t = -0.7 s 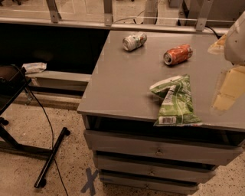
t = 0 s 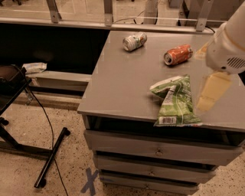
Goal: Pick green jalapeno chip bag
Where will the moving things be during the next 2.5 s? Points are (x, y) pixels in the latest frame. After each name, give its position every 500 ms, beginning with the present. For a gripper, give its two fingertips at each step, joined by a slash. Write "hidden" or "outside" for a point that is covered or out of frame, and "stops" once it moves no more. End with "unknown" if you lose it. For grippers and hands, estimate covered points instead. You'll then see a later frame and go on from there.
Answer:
green jalapeno chip bag: (177, 101) (177, 101) (177, 101) (178, 96) (179, 90) (179, 86)
robot gripper: (199, 113)/(195, 57) (181, 112)/(178, 68) (163, 112)/(161, 79) (165, 98)/(162, 75) (166, 84)/(164, 72) (167, 74)/(165, 70)

